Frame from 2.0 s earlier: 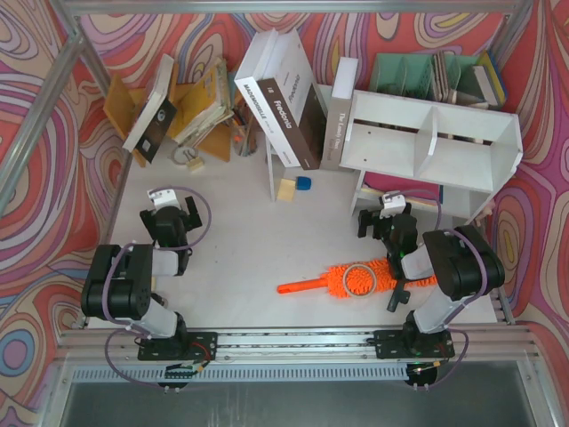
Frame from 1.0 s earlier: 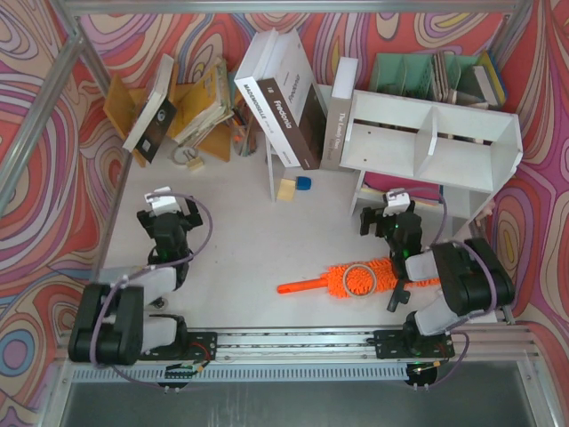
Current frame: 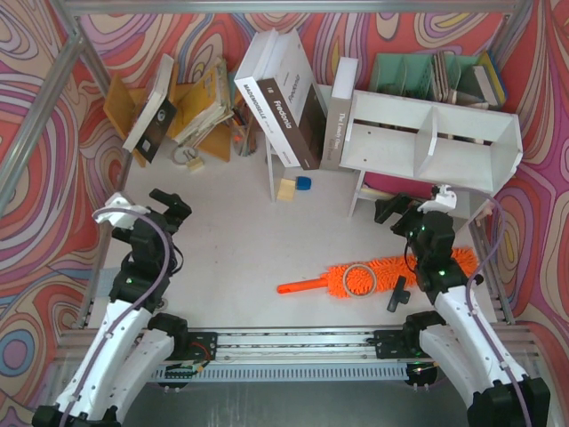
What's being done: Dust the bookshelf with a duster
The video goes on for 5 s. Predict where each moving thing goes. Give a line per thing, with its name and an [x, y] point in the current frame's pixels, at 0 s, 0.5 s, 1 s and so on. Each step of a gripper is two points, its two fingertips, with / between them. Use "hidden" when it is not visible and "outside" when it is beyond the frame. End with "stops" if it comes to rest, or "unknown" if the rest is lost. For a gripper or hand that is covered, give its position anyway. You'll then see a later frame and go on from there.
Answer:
robot's left gripper: [149, 219]/[173, 196] [167, 222]/[193, 202] [173, 231]/[203, 214] stops
robot's right gripper: [379, 200]/[405, 209] [348, 220]/[377, 223] [332, 254]/[359, 256] [340, 265]/[351, 268] [341, 268]/[351, 271] [344, 269]/[352, 271] [341, 266]/[349, 268] [342, 268]/[350, 271] [345, 270]/[352, 272] [349, 270]/[353, 272] [357, 261]/[362, 263]

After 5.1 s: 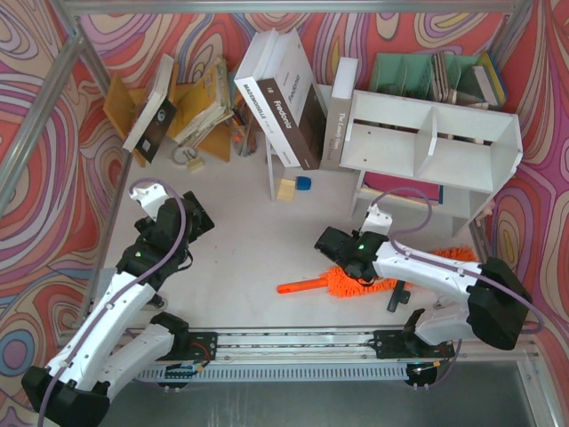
black clip: [398, 294] [398, 294] [398, 294] [398, 294] [398, 294] [398, 294] [398, 294] [398, 294] [391, 291] [385, 279] [384, 262]
robot's right gripper: [360, 254]/[365, 257] [367, 228]/[372, 230] [369, 215]/[374, 218] [368, 216]/[379, 221] [389, 244]/[403, 254] [392, 273]/[405, 283] [396, 275]/[406, 286] [396, 277]/[407, 288] [394, 274]/[400, 280] [394, 265]/[399, 270] [395, 248]/[400, 254]

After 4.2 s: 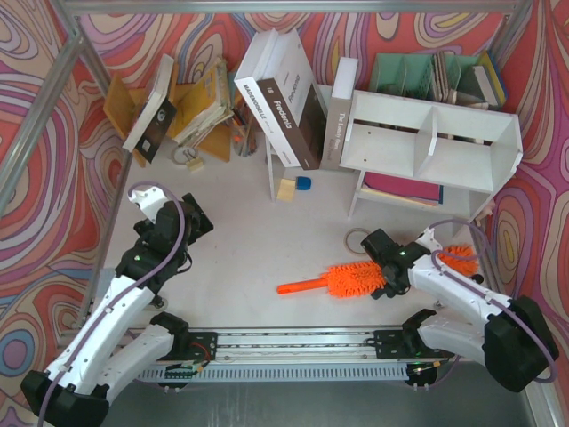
black clip: [386, 288] [385, 272] [384, 255] [382, 239] [385, 244] [388, 248] stops
robot's left gripper: [170, 234]/[200, 217] [170, 234]/[200, 217] [172, 234]/[202, 218] [173, 234]/[203, 218] [174, 234]/[204, 219] [181, 233]/[211, 219] [202, 228]/[234, 220] [201, 227]/[233, 220] [202, 227]/[234, 221] [204, 228]/[236, 222] [208, 228]/[240, 223]
robot's right gripper: [394, 274]/[399, 279] [396, 258]/[401, 263] [393, 239]/[397, 245] [395, 227]/[399, 233] [399, 231]/[403, 238] [397, 225]/[409, 244] [392, 244]/[405, 262] [392, 263]/[404, 280] [390, 264]/[400, 279] [391, 265]/[396, 273] [394, 263]/[397, 268]

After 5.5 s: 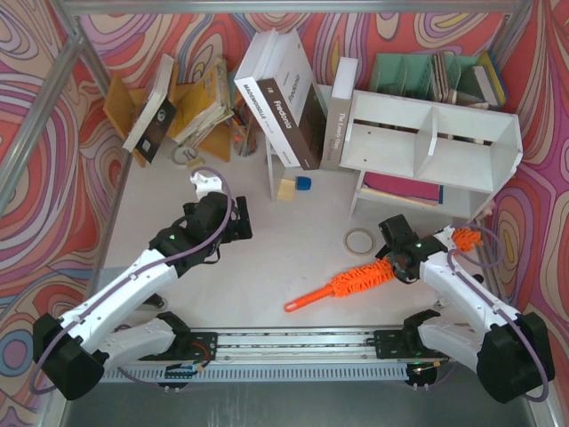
orange duster: [389, 268] [391, 263] [392, 258] [393, 253] [394, 249] [394, 247] [394, 245] [397, 241] [391, 226] [384, 224] [373, 227]
robot's left gripper: [213, 227]/[245, 223] [237, 220]/[270, 223] [279, 239]/[305, 255] [292, 266]/[312, 287] [295, 264]/[313, 283] [299, 271]/[311, 286] [305, 278]/[311, 286] [302, 275]/[307, 283] [296, 270]/[301, 278] [291, 264]/[297, 273] [287, 271]/[294, 280]
robot's right gripper: [397, 261]/[400, 266] [399, 255]/[401, 260] [399, 248]/[402, 253] [401, 246]/[404, 251] [402, 241]/[404, 246] [401, 240]/[404, 245] [401, 238]/[404, 243] [405, 216]/[416, 240] [429, 191]/[443, 217] [443, 177]/[461, 204] [444, 180]/[463, 207]

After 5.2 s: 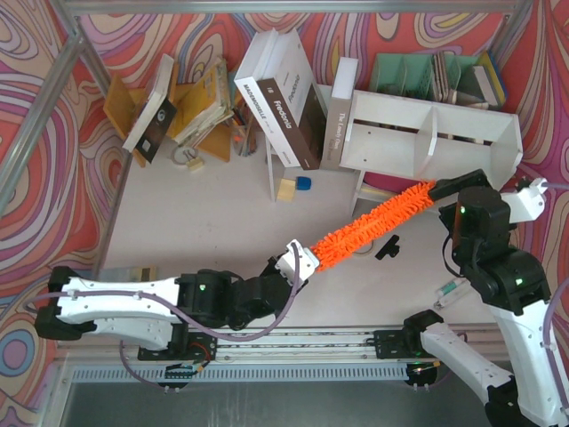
orange duster: [366, 229] [357, 221] [349, 213] [371, 214] [369, 215] [353, 208] [364, 210] [399, 222] [411, 227] [397, 220] [351, 200]
magenta paper sheet: [402, 183] [402, 183] [402, 183] [404, 184] [411, 188] [418, 190] [421, 190] [423, 190] [423, 190] [421, 190] [416, 189]
robot's left gripper: [292, 273]/[299, 281] [313, 272]/[321, 279] [298, 270]/[307, 275] [320, 276]/[327, 282] [313, 274]/[320, 281] [293, 261]/[302, 266] [308, 265]/[315, 271] [339, 271]/[346, 278] [354, 275]/[361, 283] [332, 270]/[339, 277] [298, 257]/[306, 262]
robot's right gripper: [442, 183]/[460, 209] [439, 184]/[457, 210] [437, 185]/[456, 211] [431, 184]/[452, 210] [425, 178]/[450, 204] [425, 173]/[453, 196] stops

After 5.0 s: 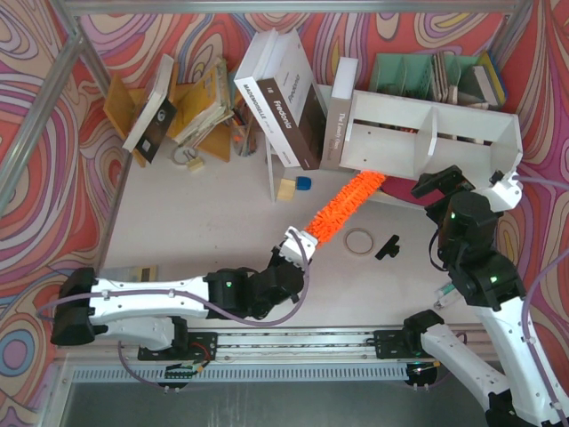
orange duster: [349, 199] [350, 205] [375, 217] [405, 223] [423, 193] [445, 197] [445, 185] [444, 187] [436, 201] [436, 214] [430, 224]
robot's left gripper: [296, 256]/[304, 262] [295, 261]/[303, 266] [292, 270]/[299, 278] [313, 275]/[319, 285] [340, 252]/[349, 261] [370, 263]/[377, 271] [367, 248]/[375, 256] [363, 252]/[371, 260] [362, 265]/[370, 273] [362, 270]/[369, 278] [344, 279]/[350, 288]
robot's right gripper: [425, 175]/[452, 199] [423, 171]/[450, 195] [440, 142]/[467, 168] [457, 133]/[484, 162] [464, 131]/[490, 160] [469, 134]/[495, 164] [468, 136]/[494, 166] [469, 139]/[494, 169] [463, 141]/[489, 171] [465, 142]/[490, 172] [470, 143]/[494, 174]

